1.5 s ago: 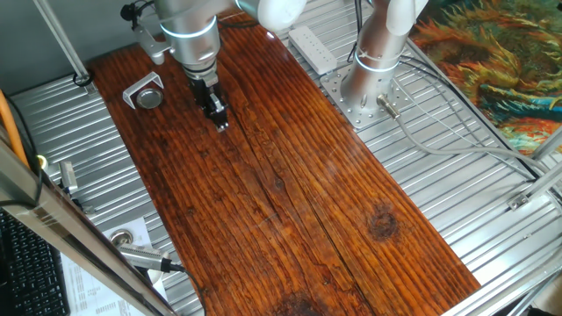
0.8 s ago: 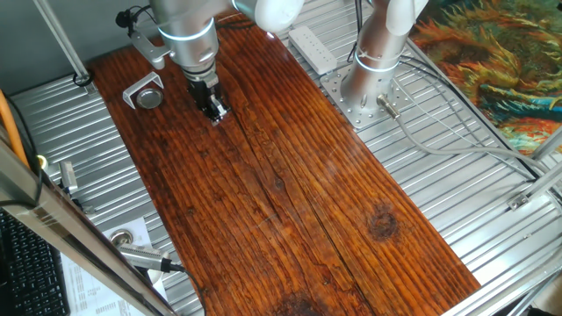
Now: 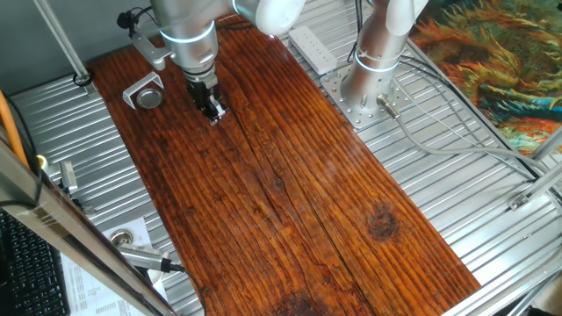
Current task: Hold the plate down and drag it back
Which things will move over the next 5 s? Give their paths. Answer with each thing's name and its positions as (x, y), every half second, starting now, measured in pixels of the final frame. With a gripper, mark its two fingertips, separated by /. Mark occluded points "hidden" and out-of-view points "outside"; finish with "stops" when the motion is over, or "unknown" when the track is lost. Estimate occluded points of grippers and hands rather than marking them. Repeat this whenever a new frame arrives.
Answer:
gripper: (211, 121)/(211, 121) (209, 120)/(209, 120) (205, 118)/(205, 118) (205, 116)/(205, 116) (202, 110)/(202, 110) (202, 107)/(202, 107) (202, 108)/(202, 108) (202, 107)/(202, 107) (202, 108)/(202, 108) (199, 106)/(199, 106) (188, 100)/(188, 100)

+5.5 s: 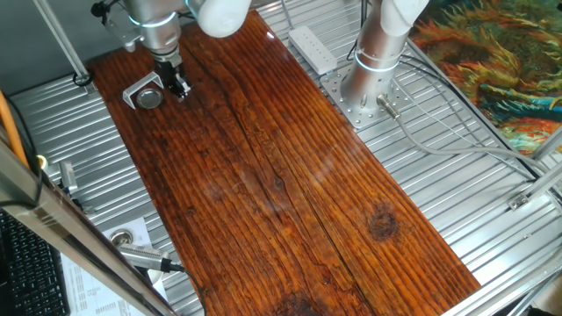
gripper: (178, 99)/(178, 99) (174, 99)/(174, 99) (174, 99)/(174, 99) (174, 99)/(174, 99) (173, 101)/(171, 99) (169, 99)/(165, 95) (166, 99)/(161, 96) (158, 102)/(153, 99) stops

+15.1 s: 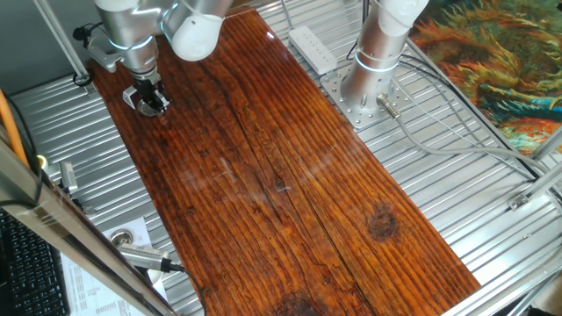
small round metal plate: (151, 106) (151, 107) (152, 108) (152, 109) (153, 110) (154, 111) (156, 112) (157, 114) (160, 116) stops
gripper: (159, 113)/(158, 113) (159, 114)/(158, 113) (159, 115)/(158, 115) (160, 117)/(159, 116) (160, 117)/(159, 117) (161, 118)/(161, 118) (163, 120)/(162, 119) (165, 122)/(164, 121) (167, 123)/(167, 123) stops

